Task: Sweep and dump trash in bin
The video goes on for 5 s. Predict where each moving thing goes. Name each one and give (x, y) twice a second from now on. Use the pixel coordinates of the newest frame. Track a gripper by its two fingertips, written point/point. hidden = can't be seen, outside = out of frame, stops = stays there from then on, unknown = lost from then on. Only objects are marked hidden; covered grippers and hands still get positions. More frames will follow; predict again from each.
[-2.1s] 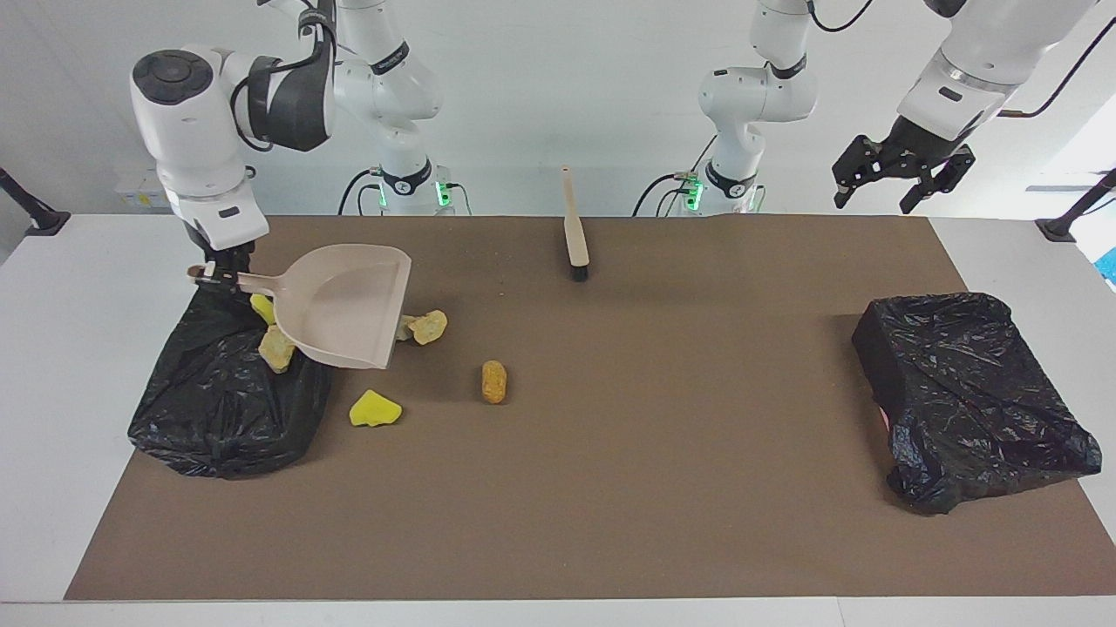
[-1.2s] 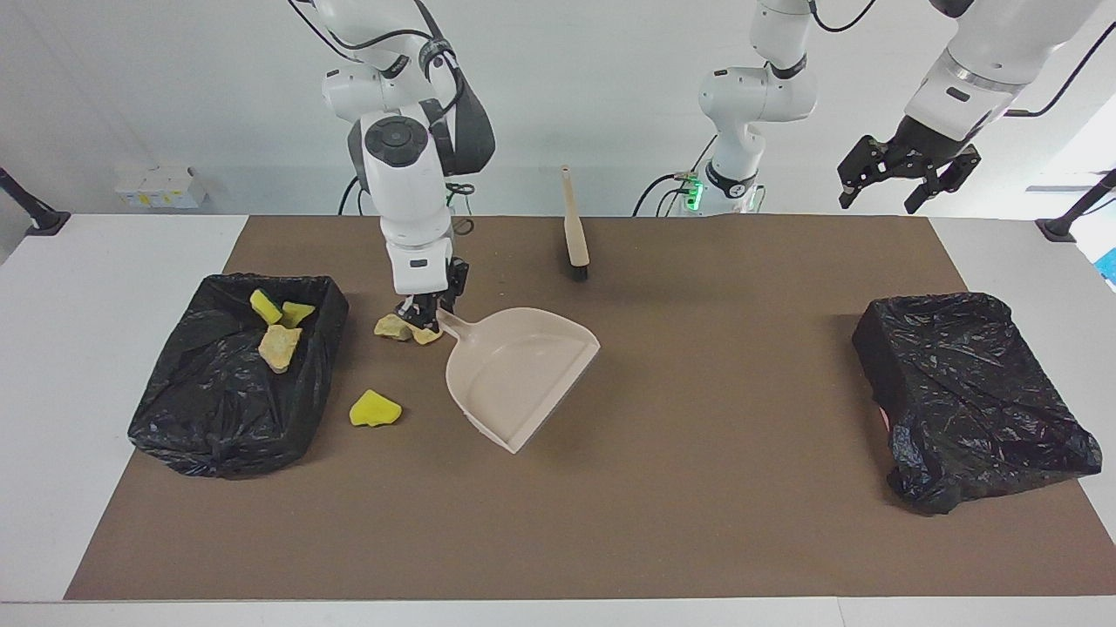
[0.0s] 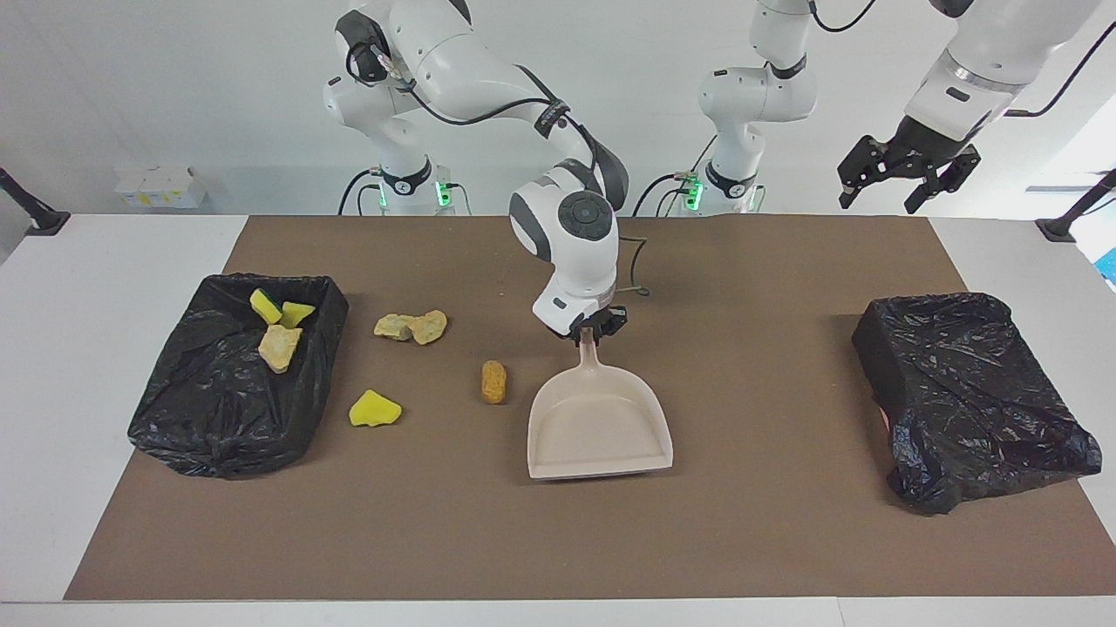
beige dustpan: (598, 415) (587, 393) stops
beige hand brush with black bristles: hidden hidden hidden (575, 232) (575, 232) (575, 232) (575, 232) (575, 232) (575, 232) (572, 230) (545, 225)
robot's right gripper: (578, 345)/(594, 343) (574, 326)/(590, 326) (554, 294)/(600, 292) (541, 257)/(588, 255) (559, 231)/(602, 227) (550, 205)/(590, 202) (549, 198)/(587, 195) (553, 197)/(587, 194) (562, 198)/(576, 197) (562, 196)/(573, 196) (542, 179)/(553, 179)

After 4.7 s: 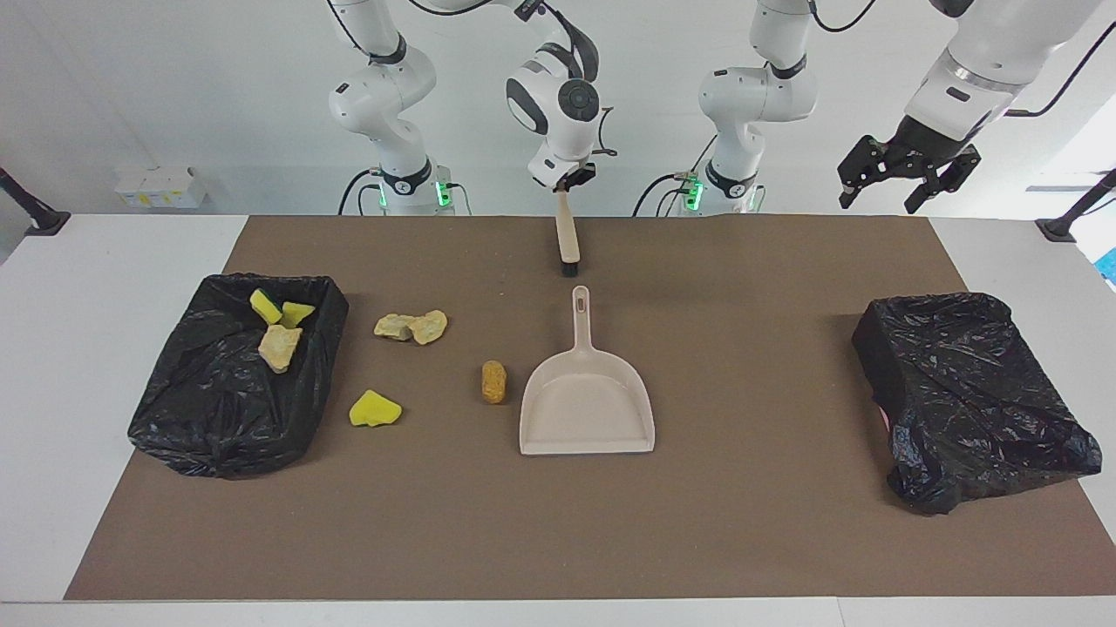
beige hand brush with black bristles: (567, 228) (523, 221) (456, 258) (401, 289) (383, 307) (383, 325) (382, 342) (356, 378) (394, 374) (425, 352) (406, 341)
yellow sponge piece: (375, 409) (375, 409) (375, 409) (375, 409) (375, 409) (375, 409) (375, 409) (373, 408) (409, 400) (455, 376) (455, 375)
pale yellow food scrap: (396, 326) (396, 326) (396, 326) (398, 325) (407, 326) (426, 331) (445, 337) stops
pale yellow food scrap: (427, 326) (427, 326) (427, 326) (427, 326) (433, 326) (454, 326) (475, 326) stops
robot's left gripper: (848, 203)/(908, 207) (848, 203)/(908, 207) (847, 202)/(907, 206) (796, 192)/(857, 197) (711, 224)/(770, 231) (628, 285)/(680, 290) (583, 317)/(630, 320) (564, 324)/(610, 328) (569, 331)/(600, 334) (588, 331)/(604, 332) (623, 320)/(638, 325)
robot's right gripper: (556, 189)/(566, 189) (515, 175)/(527, 175) (464, 209)/(476, 212) (402, 240)/(414, 244) (399, 263)/(411, 265) (431, 268)/(444, 269) (384, 283)/(398, 283) (336, 332)/(350, 332) (375, 327)/(388, 325) (405, 305)/(418, 302) (383, 291)/(396, 288)

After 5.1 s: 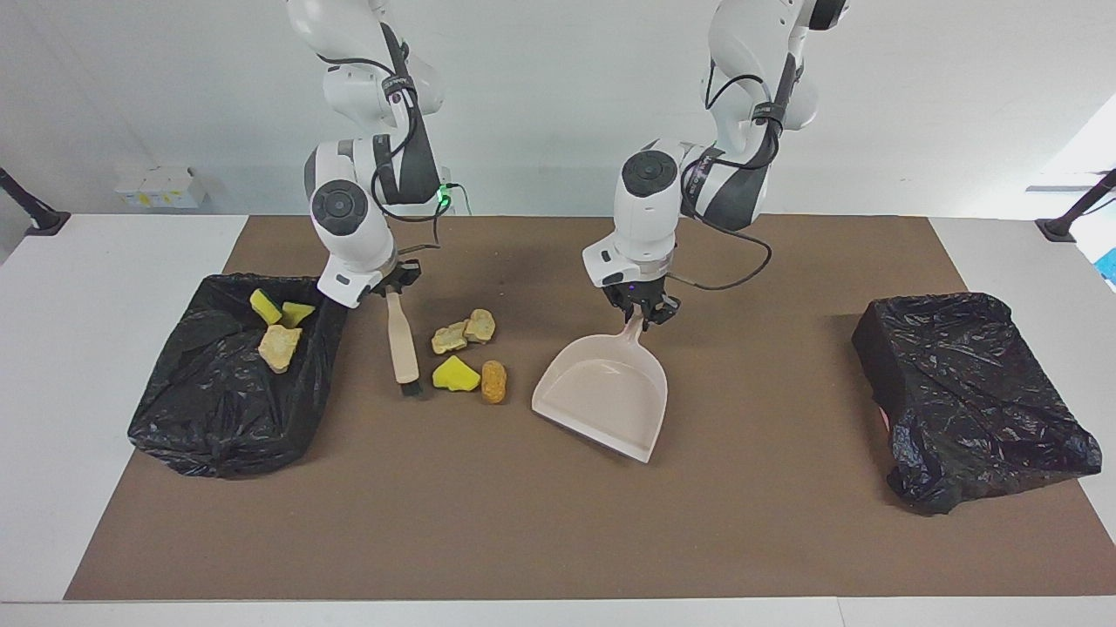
beige dustpan: (603, 388) (602, 373) (603, 361) (603, 348) (600, 337) (604, 332) (612, 334) (616, 336) (620, 338) (624, 340) (630, 345)
beige hand brush with black bristles: (401, 338) (415, 336) (450, 331) (480, 331) (527, 323) (543, 308) (501, 303) (498, 302) (542, 296) (557, 304) (515, 332)
yellow sponge piece: (455, 374) (458, 374) (481, 365) (506, 360) (563, 353) (598, 340) (613, 341) (619, 342) (628, 345) (641, 346) (649, 350)
orange-brown nugget: (493, 381) (495, 381) (504, 380) (511, 382) (547, 392) (558, 392) stops
pale yellow food scrap: (450, 338) (452, 337) (476, 332) (504, 328) (548, 323) (562, 314) (561, 325) (560, 331) (580, 337) (612, 344) (621, 350)
pale yellow food scrap: (480, 326) (482, 325) (503, 318) (518, 312) (530, 302) (539, 297) (538, 311) (538, 316) (566, 313) (598, 314) (601, 320)
robot's left gripper: (631, 322)/(645, 328) (653, 322)/(663, 333) (655, 313)/(664, 325) (657, 306)/(664, 318) (655, 295)/(661, 307) (657, 294)/(663, 306) (669, 298)/(676, 309) (670, 298)/(677, 309) (675, 300)/(682, 311) (677, 300)/(685, 311) (689, 305)/(697, 317)
robot's right gripper: (385, 293)/(398, 290) (408, 290)/(420, 288) (450, 285)/(462, 285) (478, 288)/(490, 289) (523, 281)/(535, 279) (533, 265)/(544, 262) (484, 254)/(496, 250) (470, 266)/(482, 263) (528, 254)/(540, 251) (567, 249)/(579, 246) (498, 285)/(511, 283)

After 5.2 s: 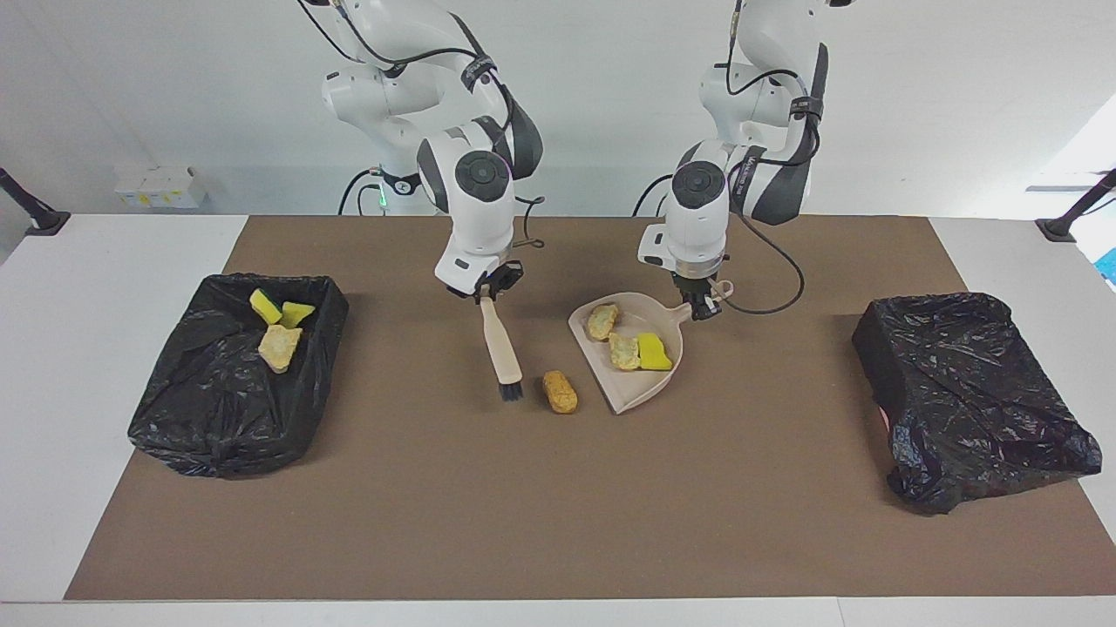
beige dustpan: (633, 347) (633, 347) (633, 347) (633, 347) (655, 342) (704, 333) (820, 314) (928, 298) (1008, 292) (1036, 289) (1046, 292)
beige hand brush with black bristles: (499, 343) (537, 378) (574, 360) (597, 328) (573, 308) (544, 283) (590, 265) stops
yellow sponge piece: (652, 352) (652, 352) (654, 349) (657, 343) (678, 341) (725, 335) (847, 316) (958, 300) (1039, 290) (1064, 284) (1035, 299)
orange-brown nugget: (560, 392) (566, 388) (598, 369) (629, 349) (647, 345) (690, 333) (806, 314) (912, 297) (989, 295) (1004, 299) (919, 351)
pale yellow food scrap: (624, 352) (624, 352) (629, 344) (638, 329) (659, 326) (706, 317) (822, 296) (928, 279) (1005, 274) (1021, 275) (982, 299)
pale yellow food scrap: (602, 322) (602, 322) (607, 320) (616, 317) (636, 312) (682, 302) (792, 281) (892, 265) (964, 260) (976, 263) (958, 274)
robot's left gripper: (689, 306)/(697, 317) (688, 307)/(697, 318) (688, 307)/(697, 318) (688, 307)/(696, 318) (703, 311)/(710, 323) (760, 299)/(768, 312) (885, 273)/(896, 286) (1008, 252)/(1022, 265) (1101, 235)/outside outside outside
robot's right gripper: (478, 303)/(491, 301) (512, 339)/(524, 335) (550, 321)/(562, 317) (559, 278)/(570, 274) (517, 261)/(530, 258) (520, 237)/(533, 235) (576, 219)/(587, 219) (588, 228)/(599, 228) (576, 220)/(606, 219) (554, 203)/(601, 199) (498, 204)/(549, 191)

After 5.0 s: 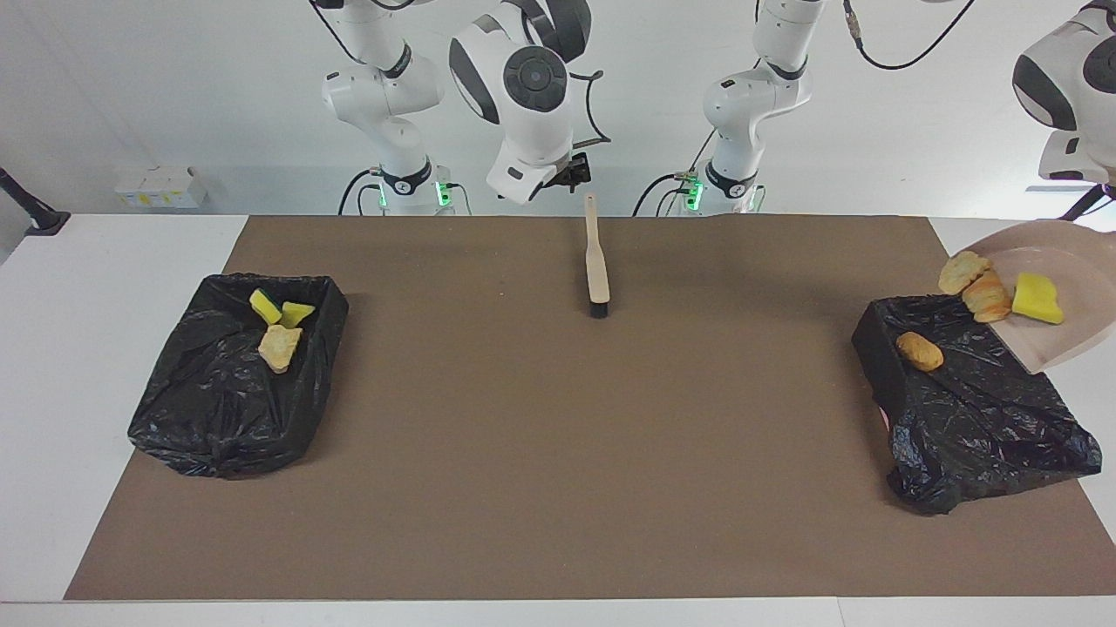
beige dustpan: (1046, 291) (1051, 308) (1067, 320) (1081, 317) (1059, 338) (953, 367) (833, 397) (760, 409) (677, 415) (649, 425) (637, 426)
yellow sponge piece: (1038, 298) (1010, 322) (1027, 337) (1027, 347) (1015, 377) stops
pale yellow food scrap: (987, 296) (912, 341) stops
pale yellow food scrap: (963, 272) (895, 312) stops
robot's left gripper: outside outside outside outside (1104, 257)/outside (987, 301)/(1009, 311) (825, 328)/(845, 334) (697, 341)/(715, 346) (649, 345)/(666, 346) (633, 357)/(650, 358) (621, 356)/(637, 357)
robot's right gripper: (501, 203)/(551, 190) (443, 232)/(498, 214) (392, 250)/(454, 238) (325, 248)/(391, 244) (250, 247)/(315, 252) (237, 248)/(302, 253) (243, 244)/(306, 248) (248, 241)/(311, 245) (266, 230)/(326, 232) stops

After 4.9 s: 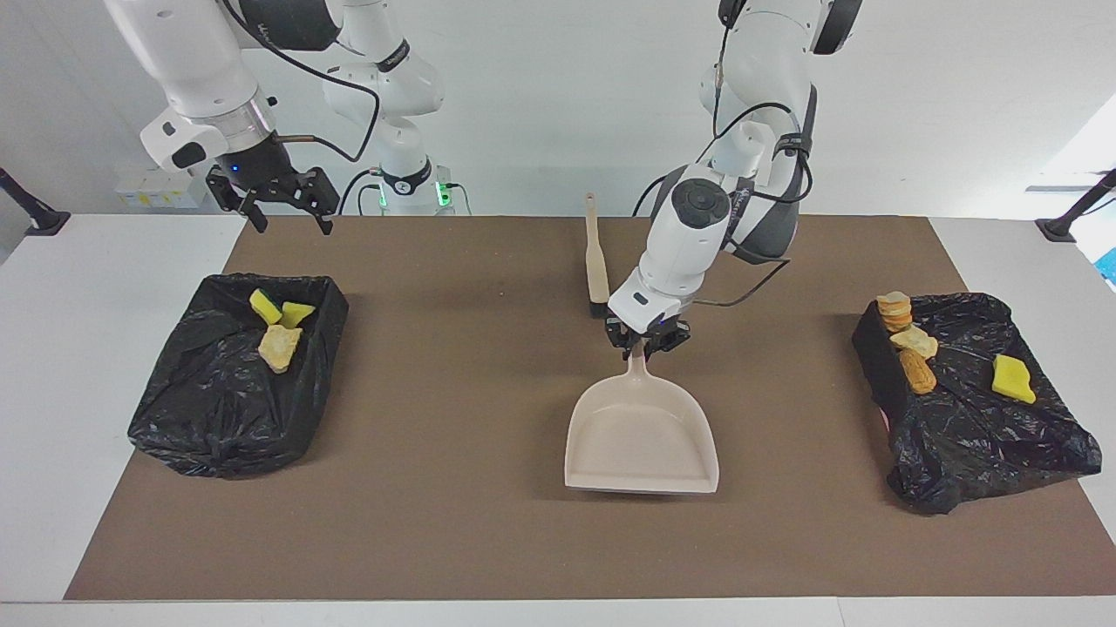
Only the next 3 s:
beige dustpan: (640, 425) (625, 428) (620, 437) stops
robot's left gripper: (625, 357)/(642, 358) (616, 360)/(632, 362) (608, 369)/(632, 372) (609, 359)/(658, 363) (687, 307)/(740, 306) (755, 246)/(811, 247) (828, 203)/(892, 206)

